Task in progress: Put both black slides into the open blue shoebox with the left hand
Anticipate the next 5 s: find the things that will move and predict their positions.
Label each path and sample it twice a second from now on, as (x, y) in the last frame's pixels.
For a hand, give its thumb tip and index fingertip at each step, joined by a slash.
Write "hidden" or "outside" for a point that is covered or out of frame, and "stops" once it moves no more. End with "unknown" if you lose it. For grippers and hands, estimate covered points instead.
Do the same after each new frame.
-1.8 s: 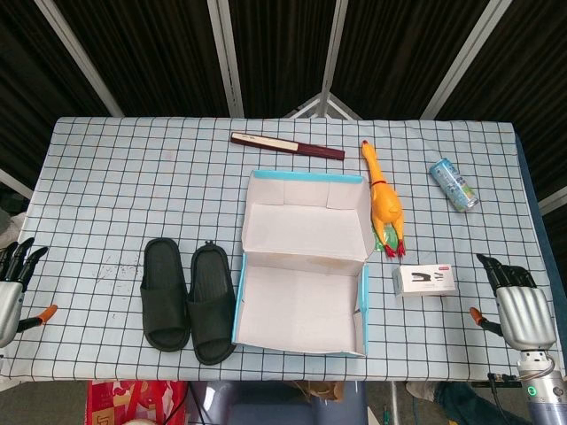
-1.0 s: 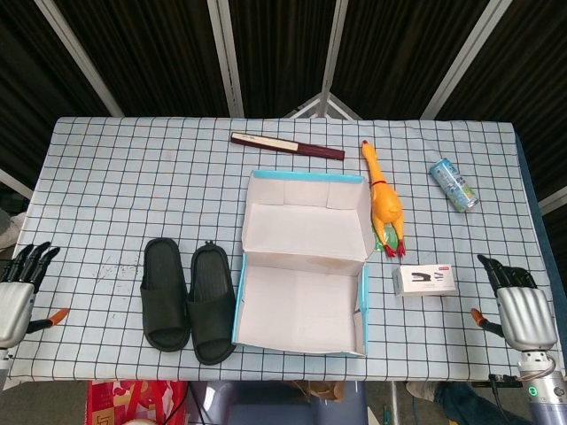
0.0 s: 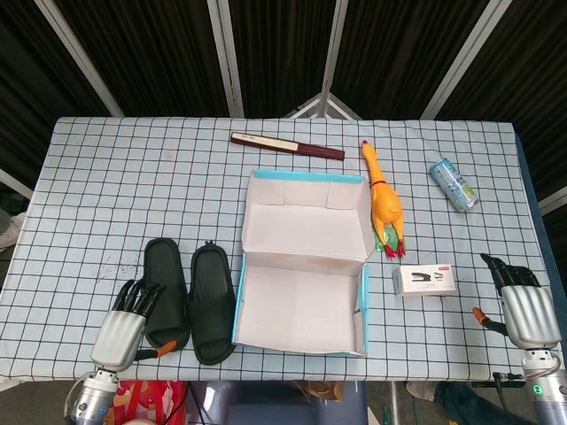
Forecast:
black slide sandal: (165, 295) (165, 295) (165, 295) (165, 295) (165, 294) (165, 293) (165, 293) (165, 293) (164, 293) (163, 291) (155, 284)
left robot hand: (175, 343)/(164, 286) (173, 346)/(153, 292) (173, 337)/(151, 285) (170, 332)/(147, 282) (170, 330)/(147, 279) (170, 327)/(147, 276) (169, 326)/(151, 277) (170, 326)/(154, 281) (167, 325)/(153, 284) (162, 324)/(151, 286) (152, 320)/(147, 280)

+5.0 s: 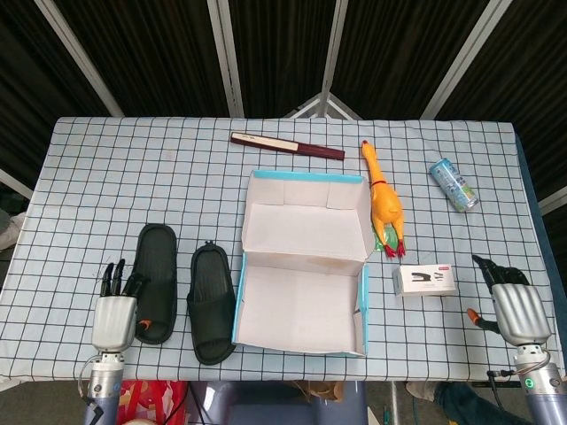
black slide sandal: (155, 284) (148, 251) (235, 248) (283, 267) (293, 280) (297, 275) (302, 271) (305, 270) (306, 277) (302, 279) (298, 279)
left robot hand: (152, 320)/(147, 280) (136, 295)/(142, 259) (200, 279)/(234, 259) (239, 281)/(282, 283) (251, 283)/(291, 297) (258, 277)/(296, 293) (264, 273)/(302, 288) (267, 272)/(305, 287) (267, 281)/(305, 293) (261, 285)/(301, 294) (260, 286)/(301, 291)

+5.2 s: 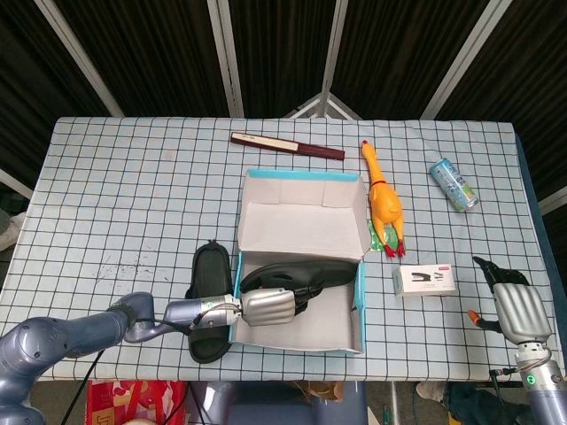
black slide sandal: (298, 279) (299, 278) (300, 273) (301, 272) (301, 272) (301, 272) (301, 275) (302, 272) (305, 268) stops
left robot hand: (260, 286)/(302, 290) (265, 282)/(304, 292) (266, 276)/(305, 288) (266, 276)/(307, 288) (266, 273)/(311, 287) (266, 274)/(319, 288) (267, 278)/(326, 290) (267, 269)/(325, 285) (270, 262)/(329, 281) (269, 263)/(327, 283) (268, 268)/(324, 286)

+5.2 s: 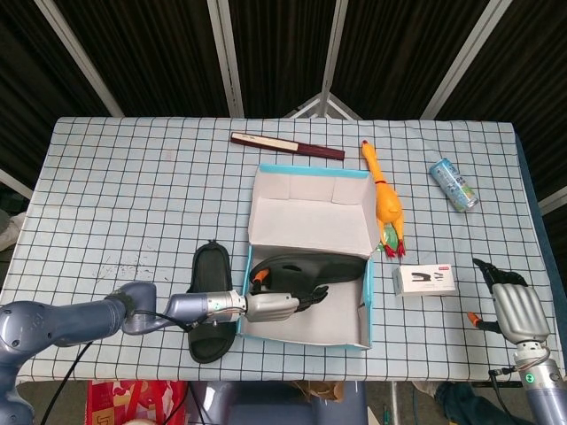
left robot hand: (268, 270)/(322, 288) (269, 267)/(323, 285) (267, 264)/(322, 283) (264, 262)/(322, 279) (266, 265)/(324, 277) (265, 269)/(325, 270) (243, 272)/(284, 263) (212, 304)/(233, 269) (186, 337)/(193, 277) (188, 344)/(196, 285) (202, 351)/(211, 292)
right robot hand: (468, 313)/(473, 259) (467, 313)/(472, 259) (468, 315)/(472, 261) (464, 305)/(468, 251) (465, 294)/(470, 242) (467, 292)/(474, 240) (466, 293)/(474, 241) (466, 294)/(473, 242) stops

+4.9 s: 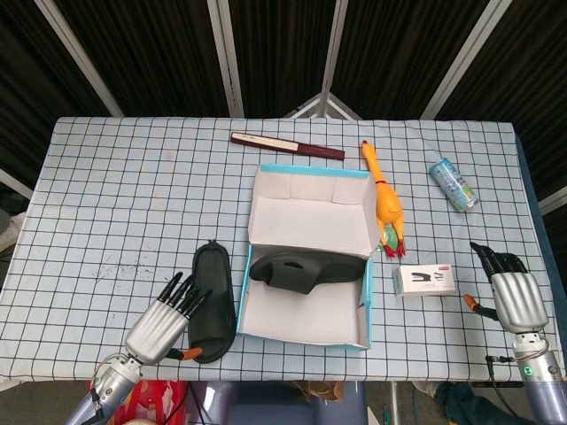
black slide sandal with small tab: (211, 303) (211, 303) (211, 303) (211, 303) (211, 302) (208, 297) (194, 287) (194, 265) (243, 270) (289, 300) (302, 304)
left robot hand: (201, 351)/(211, 291) (201, 351)/(212, 294) (200, 350)/(212, 294) (198, 347)/(211, 293) (196, 342)/(210, 292) (187, 332)/(204, 298) (171, 322)/(190, 291) (165, 305)/(186, 282) (199, 297)/(233, 293) (234, 303)/(279, 321) (251, 302)/(294, 329)

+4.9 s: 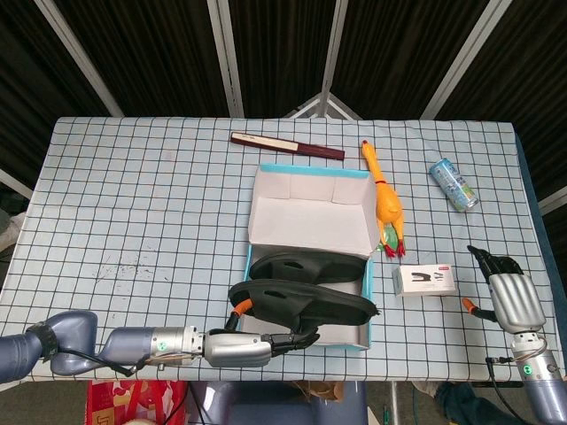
black slide sandal: (307, 270) (307, 270) (306, 271) (306, 271) (304, 273) (300, 273) (295, 272) (290, 271) stops
black slide sandal with small tab: (302, 304) (301, 306) (303, 305) (305, 309) (302, 311) (297, 312) (292, 312) stops
open blue shoebox: (308, 256) (308, 256) (307, 258) (308, 258) (306, 258) (303, 259) (297, 258) (292, 256) stops
left robot hand: (251, 302)/(293, 328) (254, 304)/(295, 331) (257, 303)/(297, 329) (259, 307)/(302, 331) (256, 311)/(304, 331) (252, 313)/(301, 331) (247, 316)/(299, 329) (247, 318)/(304, 320) (254, 312)/(316, 304) (267, 306)/(327, 288) (282, 309)/(329, 273)

